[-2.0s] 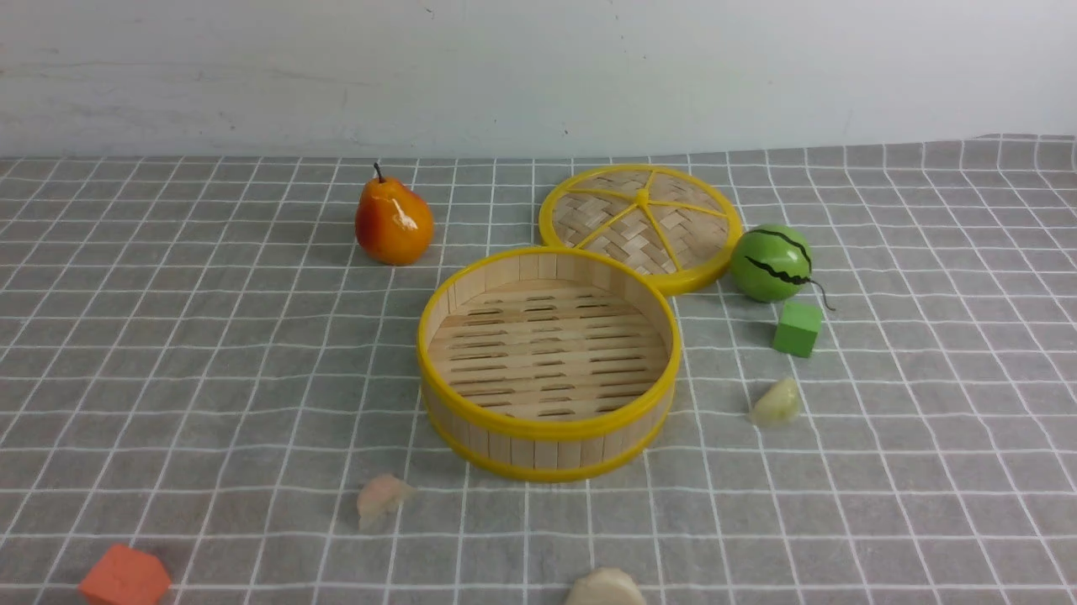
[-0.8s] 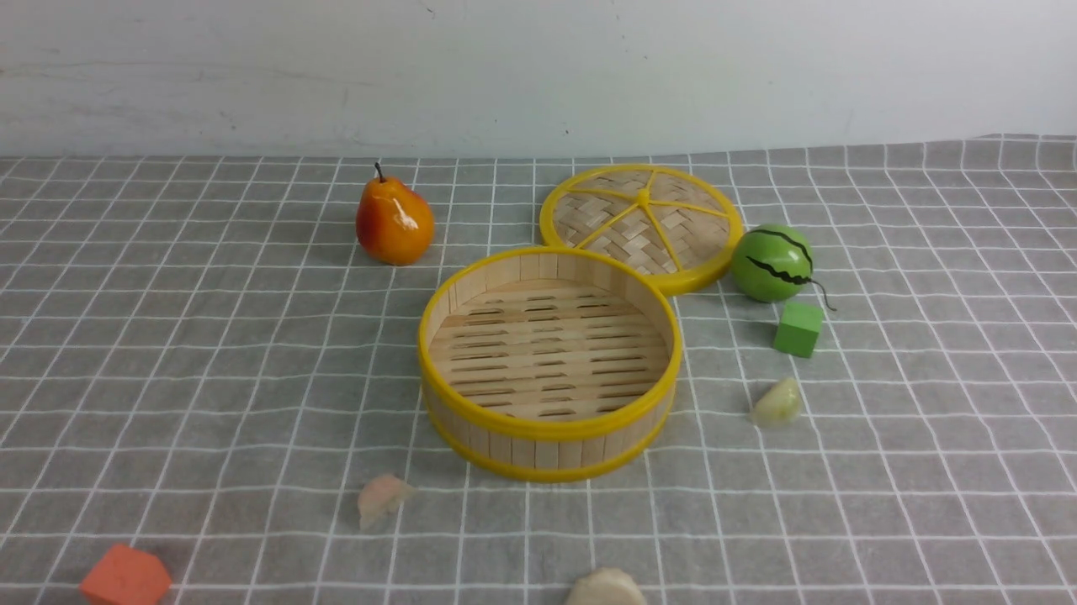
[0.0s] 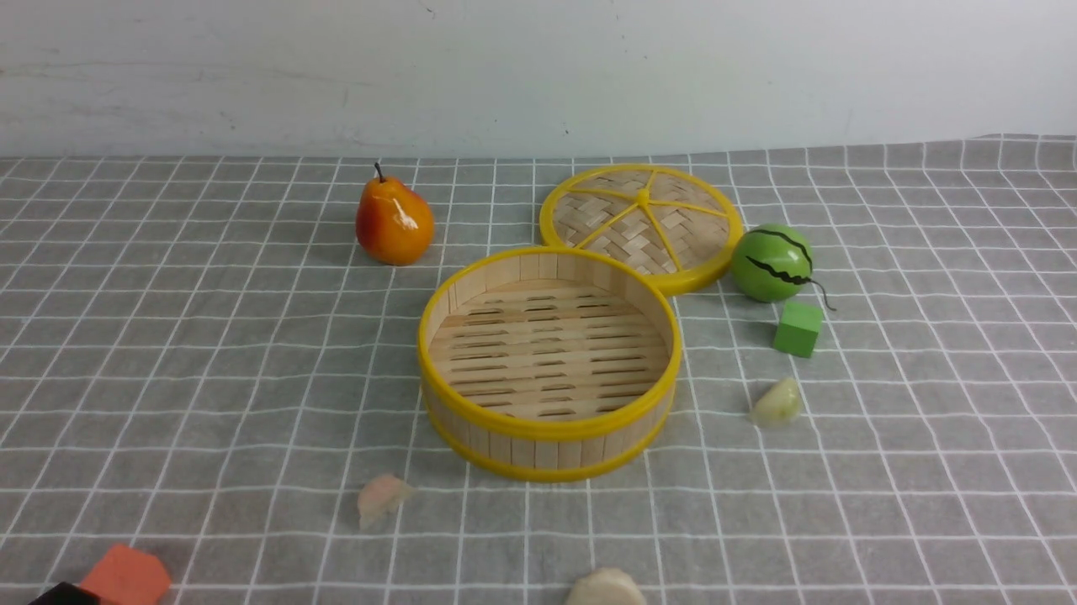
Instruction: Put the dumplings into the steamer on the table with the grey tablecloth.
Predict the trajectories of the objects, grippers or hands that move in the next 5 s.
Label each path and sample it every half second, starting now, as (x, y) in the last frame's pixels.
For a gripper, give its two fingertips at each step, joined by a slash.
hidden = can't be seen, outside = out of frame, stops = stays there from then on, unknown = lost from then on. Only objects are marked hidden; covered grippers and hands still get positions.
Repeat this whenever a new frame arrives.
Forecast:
pink dumpling: (384, 497) (384, 497) (384, 497) (384, 497) (381, 500) (376, 505) (419, 452) (573, 340) stops
robot's left gripper: outside (31, 558)/(31, 536) (56, 542)/(56, 542) (267, 502)/(274, 504) (346, 454)/(406, 489) (377, 479)/(412, 501) (407, 417)/(428, 424) (576, 324)/(596, 328) (558, 320)/(596, 326) (453, 51)/(488, 54) (175, 228)/(175, 228)
robot's right gripper: outside outside (1056, 473)/(1057, 473) (930, 545)/(931, 545) (931, 545)/(932, 544) (931, 544)/(933, 543) (931, 544)/(934, 542) (926, 532)/(930, 529) (925, 531)/(929, 528) (837, 531)/(839, 525) (699, 574)/(702, 563)

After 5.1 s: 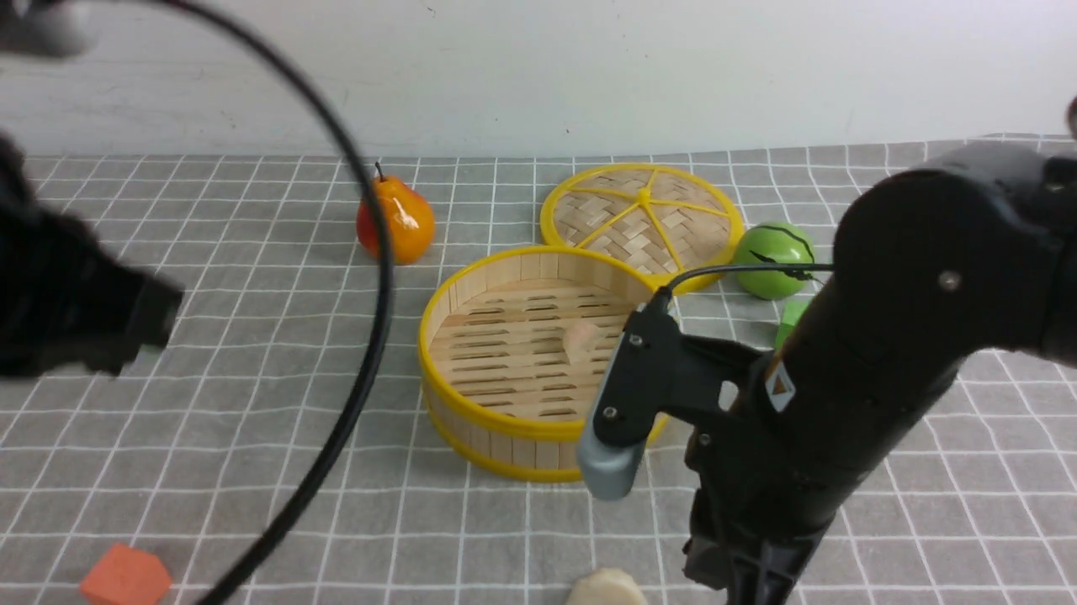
white dumpling: (604, 590) (604, 590) (599, 585) (540, 404) (514, 360) (502, 361) stops
pale green dumpling: hidden hidden hidden (777, 402) (777, 402) (777, 402) (777, 402) (779, 402) (780, 402) (787, 392) (737, 374)
robot's left gripper: (125, 327)/(125, 327) outside outside outside outside outside outside outside outside outside outside
robot's right gripper: (697, 575)/(700, 559) (621, 591)/(634, 507) outside/(618, 558) (536, 405)/(553, 379) (495, 356)/(517, 339) (506, 321)/(562, 278) (738, 375)/(809, 349) (760, 376)/(829, 390) (748, 394)/(806, 401) (770, 406)/(801, 409) (688, 307)/(719, 299)

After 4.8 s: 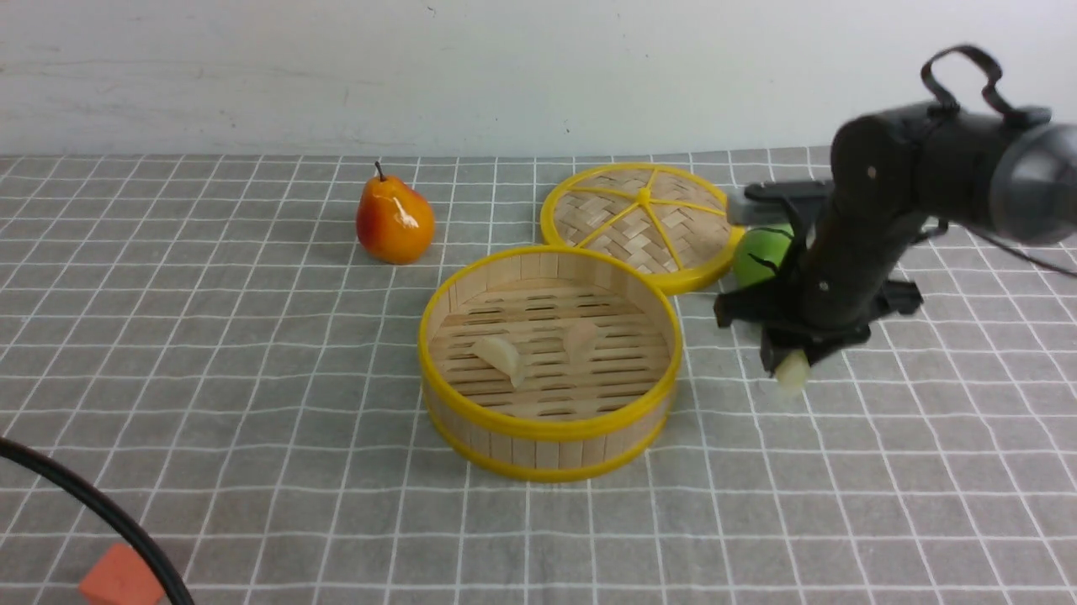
pale green dumpling: (791, 368) (628, 387) (569, 391) stops
robot's right gripper: (766, 363)/(797, 360) (553, 357)/(580, 343) (534, 374)/(589, 346) (621, 251)/(628, 248) (851, 244)/(851, 244) (917, 289)/(918, 288) (940, 347)/(942, 346) outside outside stops

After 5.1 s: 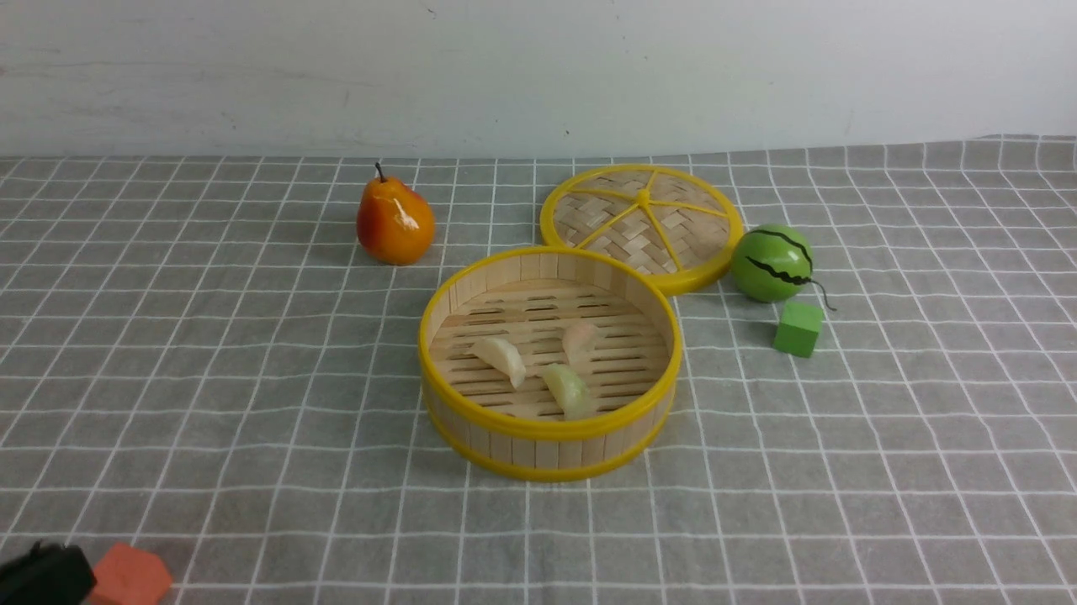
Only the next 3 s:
robot's left gripper: (69, 582)/(83, 585) outside outside stops

